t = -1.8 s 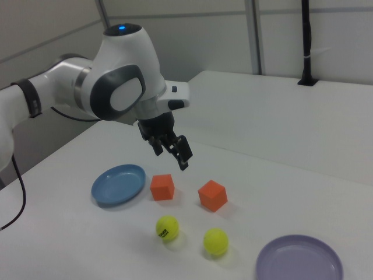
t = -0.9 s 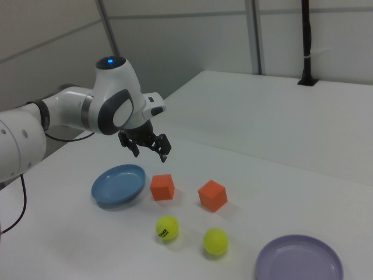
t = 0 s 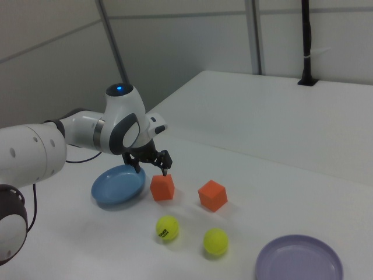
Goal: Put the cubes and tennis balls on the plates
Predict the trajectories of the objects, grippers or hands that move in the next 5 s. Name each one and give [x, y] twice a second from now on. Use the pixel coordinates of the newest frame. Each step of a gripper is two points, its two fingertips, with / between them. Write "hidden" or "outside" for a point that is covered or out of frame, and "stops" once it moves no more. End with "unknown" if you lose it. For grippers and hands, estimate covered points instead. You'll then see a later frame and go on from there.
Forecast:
orange cube: [163, 187] [163, 187] [163, 187] [162, 187] [159, 184] [132, 159] [129, 166] [125, 172] [121, 179] stops
gripper: [165, 174]/[140, 172] [169, 181]/[145, 179] [172, 181]/[148, 180] [173, 190]/[149, 190] [167, 185]/[150, 185] [141, 161]/[125, 161] [123, 173]/[108, 174] [126, 173]/[105, 173] [136, 158]/[116, 152] [188, 169]/[171, 156] [207, 183]/[190, 169]

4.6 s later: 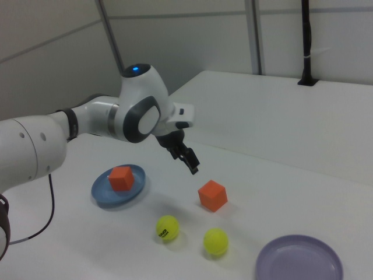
orange cube: [213, 195] [212, 196] [212, 196] [210, 192] [202, 176] [194, 159] [159, 161] [123, 163] [116, 164] [117, 166] [118, 167]
gripper: [194, 172]/[177, 158] [208, 186]/[192, 172] [215, 192]/[197, 179] [219, 197]/[201, 184] [220, 203]/[204, 191] [199, 163]/[186, 155] [139, 150]/[127, 142] [120, 163]/[108, 157] [123, 170]/[112, 164] [124, 166]/[107, 158] [120, 152]/[104, 142]

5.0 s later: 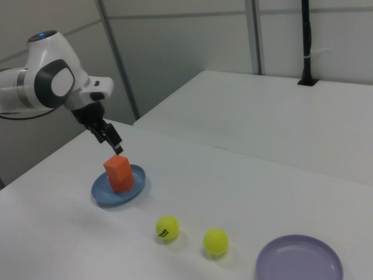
yellow tennis ball with black logo: [167, 228] [167, 228] [167, 228] [167, 228] [167, 228] [177, 225] [199, 219] [222, 213] [250, 221] [287, 249] [288, 251]
gripper: [120, 152]/[104, 142] [151, 195]/[136, 179] [168, 218]/[151, 200] [167, 219]/[150, 202] [165, 228]/[148, 213] [169, 230]/[153, 214] [176, 239]/[161, 223] [198, 221]/[187, 208] [273, 240]/[263, 220] [294, 261]/[284, 240] [286, 250]/[269, 224]

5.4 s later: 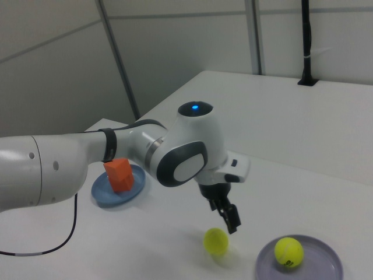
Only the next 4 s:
plain yellow tennis ball: [216, 242] [216, 242] [216, 242] [230, 250] [248, 262] [266, 273] [270, 273] [273, 273] [276, 274]
gripper: [232, 231]/[216, 210] [220, 243]/[204, 223] [222, 252]/[206, 231] [226, 246]/[214, 231] [246, 250]/[233, 232] outside/[262, 263] outside/[270, 257] [269, 235]/[248, 206] [197, 174]/[178, 155]

